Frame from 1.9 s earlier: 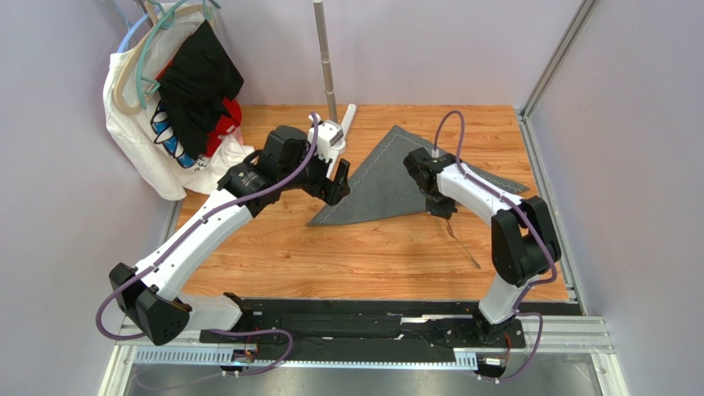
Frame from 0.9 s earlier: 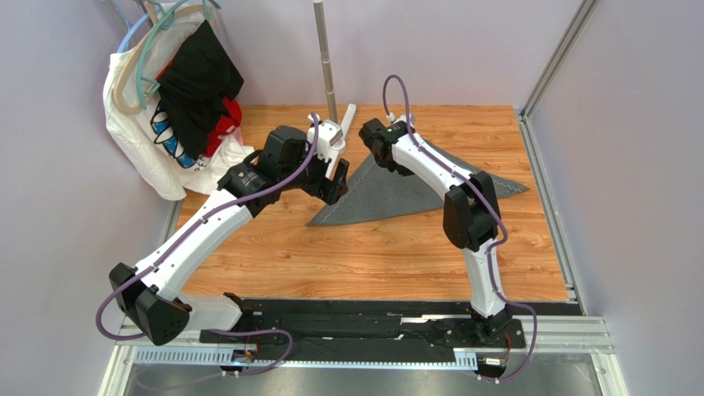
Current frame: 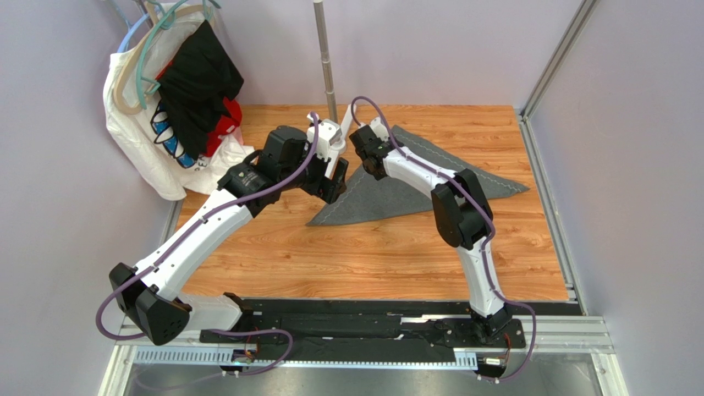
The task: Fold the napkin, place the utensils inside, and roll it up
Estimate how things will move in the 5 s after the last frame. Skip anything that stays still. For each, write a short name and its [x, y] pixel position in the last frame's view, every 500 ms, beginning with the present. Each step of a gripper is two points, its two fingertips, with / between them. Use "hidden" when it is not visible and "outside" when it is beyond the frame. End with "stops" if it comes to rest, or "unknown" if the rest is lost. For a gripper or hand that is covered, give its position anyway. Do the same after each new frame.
robot's right gripper: [413, 159]/[413, 159] [403, 179]/[403, 179] [397, 185]/[397, 185] [390, 191]/[390, 191] [392, 197]/[392, 197] [390, 197]/[395, 192] [397, 196]/[408, 189] [410, 188]/[422, 186] [409, 195]/[420, 194] stops

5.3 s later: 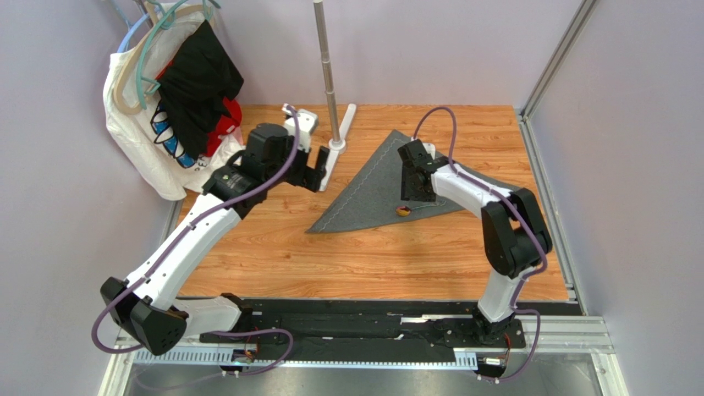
robot's left gripper: [294, 158]/[324, 171] [256, 158]/[289, 165] [257, 159]/[289, 166] stops
robot's right gripper: [409, 198]/[423, 199] [416, 187]/[431, 188] [409, 204]/[424, 204] [398, 211]/[412, 211] [399, 197]/[415, 197] [404, 182]/[419, 183] [403, 189]/[417, 190] [408, 194]/[421, 196] stops

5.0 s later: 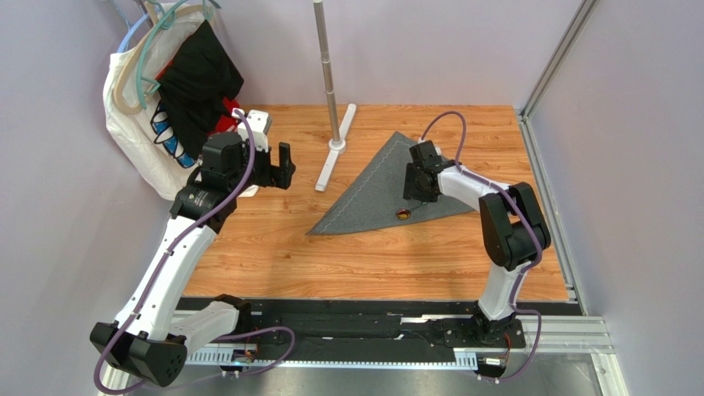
robot's left gripper: [262, 159]/[293, 166] [262, 159]/[294, 166] [262, 159]/[294, 166] [216, 157]/[248, 152] [198, 164]/[227, 152] [202, 161]/[231, 150] stops
robot's right gripper: [409, 197]/[423, 199] [410, 201]/[424, 203] [412, 206]/[426, 208] [364, 208]/[380, 203] [312, 248]/[323, 235] [309, 244]/[319, 231] [310, 242]/[320, 231] [312, 237]/[316, 233] [305, 242]/[305, 242] [308, 236]/[308, 236] [393, 210]/[393, 210]

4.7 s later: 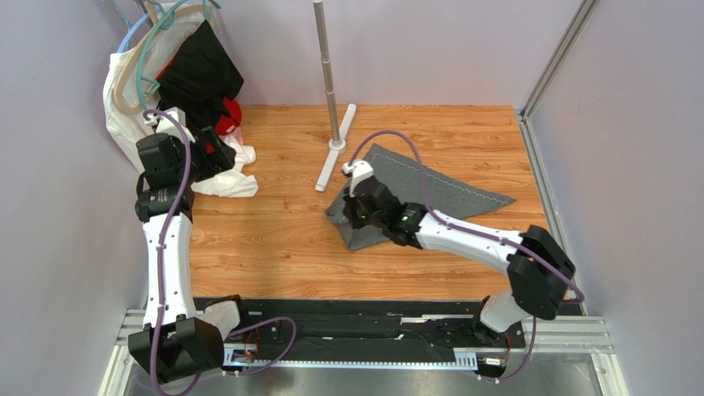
robot's left gripper: [204, 161]/[232, 150] [205, 161]/[233, 150] [205, 161]/[233, 150] [207, 161]/[235, 151] [208, 160]/[235, 150] [209, 160]/[236, 150] [211, 161]/[238, 150] [211, 160]/[238, 150] [213, 159]/[239, 149] [232, 158]/[257, 151] [277, 166]/[301, 165]
robot's right gripper: [346, 212]/[346, 212] [415, 207]/[415, 207] [444, 201]/[444, 201] [445, 205]/[445, 205] [447, 193]/[447, 193] [449, 198]/[449, 198] [450, 197]/[450, 197] [446, 185]/[446, 185] [443, 177]/[443, 177] [450, 197]/[453, 198] [444, 194]/[468, 199]

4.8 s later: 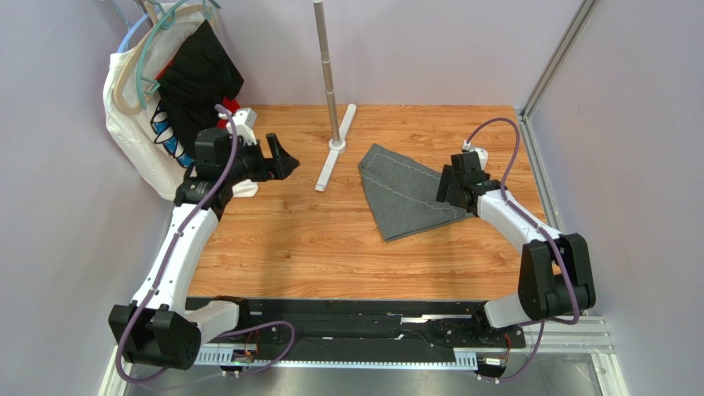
robot's left gripper: [272, 163]/[296, 161] [278, 167]/[302, 166] [278, 168]/[302, 166] [278, 168]/[302, 166] [279, 168]/[302, 166] [280, 168]/[303, 167] [281, 168]/[304, 167] [281, 168]/[305, 167] [321, 195]/[344, 197] [354, 226]/[376, 225] [368, 234]/[388, 230]
robot's right gripper: [445, 196]/[469, 202] [443, 203]/[465, 209] [441, 213]/[457, 219] [445, 214]/[452, 217] [446, 206]/[446, 206] [444, 211]/[446, 212] [447, 203]/[463, 209] [437, 194]/[444, 196] [445, 209]/[451, 211] [444, 203]/[456, 208] [458, 199]/[470, 205]

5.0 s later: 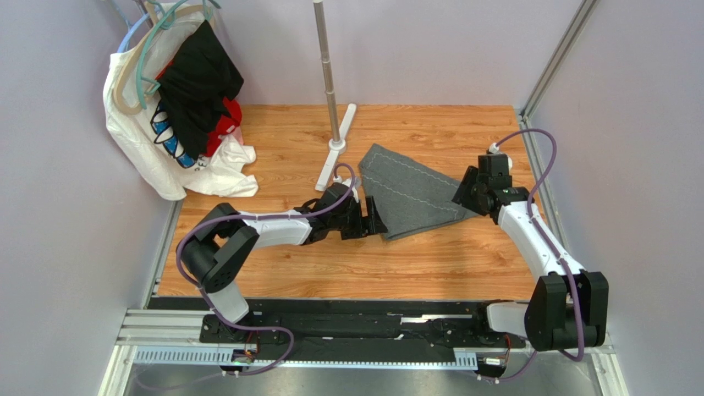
gray cloth napkin: [418, 195] [418, 195] [418, 195] [418, 195] [418, 195] [418, 195] [418, 195] [413, 195] [407, 194] [402, 193] [399, 192]
robot's left gripper: [367, 234]/[387, 230] [378, 233]/[391, 230] [382, 235]/[390, 232] [382, 233]/[390, 231] [382, 233]/[389, 231] [380, 233]/[389, 230] [359, 217]/[379, 217] [306, 180]/[329, 184] [292, 189]/[315, 194] [287, 194]/[310, 198] [286, 193]/[309, 197]
robot's right gripper: [456, 199]/[469, 204] [478, 208]/[489, 217] [487, 210]/[497, 220] [495, 202]/[504, 213] [499, 196]/[506, 205] [504, 196]/[508, 201] [506, 200]/[506, 200] [484, 173]/[484, 173] [432, 193]/[432, 193] [406, 209]/[406, 209] [393, 218]/[393, 218]

